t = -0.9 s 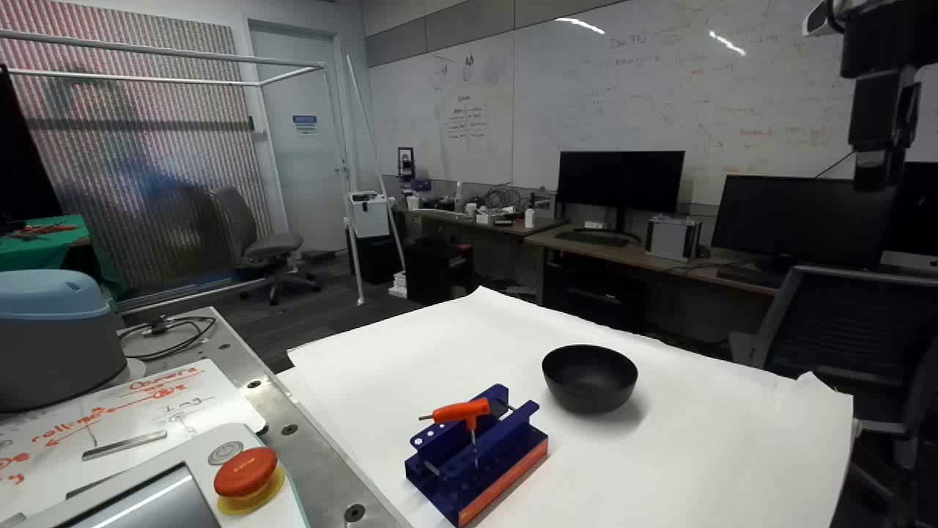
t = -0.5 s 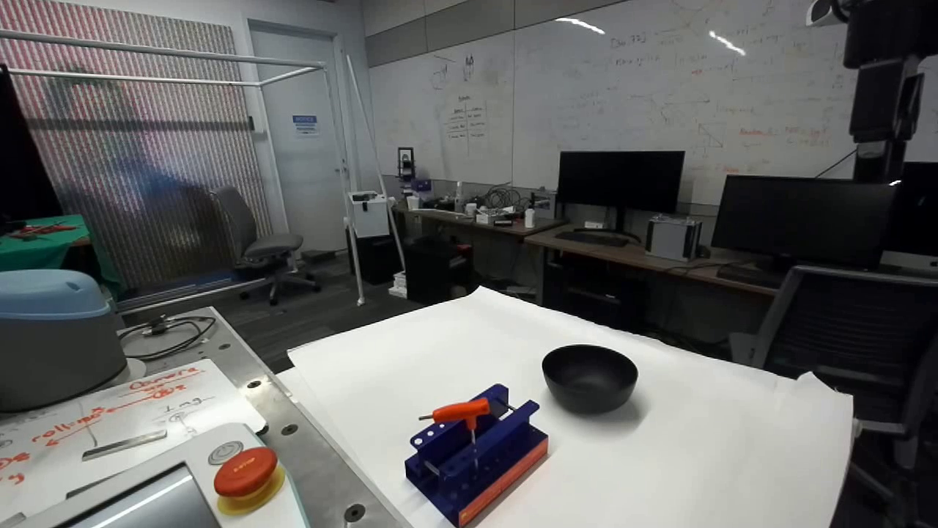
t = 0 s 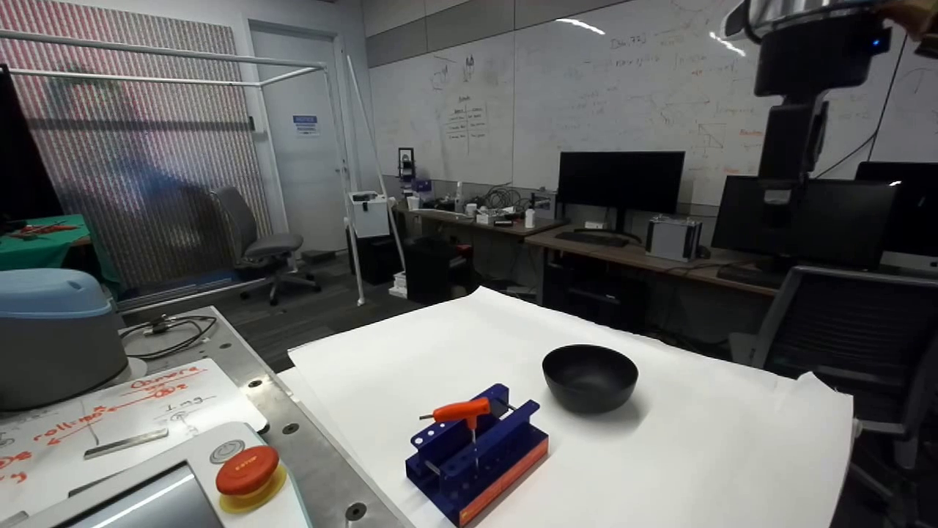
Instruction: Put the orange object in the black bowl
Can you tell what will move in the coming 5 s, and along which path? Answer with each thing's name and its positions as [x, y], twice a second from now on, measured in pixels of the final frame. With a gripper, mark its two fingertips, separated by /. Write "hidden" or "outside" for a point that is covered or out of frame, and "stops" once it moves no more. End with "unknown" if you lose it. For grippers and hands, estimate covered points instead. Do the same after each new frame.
orange T-handle hex key: [465, 418] [465, 418] [465, 418] [465, 418] [466, 418] [467, 418] [467, 416] [465, 399] [492, 311] [529, 248] [569, 265]
gripper: [791, 208]/[777, 227] [640, 284]/[631, 325] [558, 320]/[542, 364] [512, 348]/[496, 398] [492, 380]/[478, 435] [478, 397]/[466, 441] [472, 407]/[468, 421] [470, 390]/[465, 404] [475, 281]/[467, 292] [540, 235]/[530, 244] [587, 252]/[577, 260]

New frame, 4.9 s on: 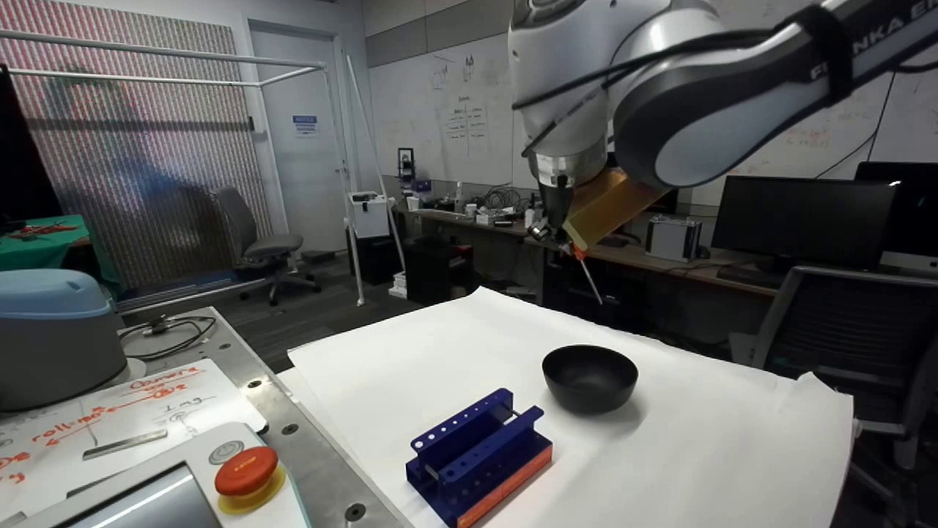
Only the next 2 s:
orange T-handle hex key: [567, 252] [575, 302] [566, 325] [555, 345] [547, 361]
gripper: [579, 243]/[569, 250] [590, 297]/[581, 304] [588, 330]/[580, 336] [590, 331]/[569, 347] [603, 334]/[562, 360]

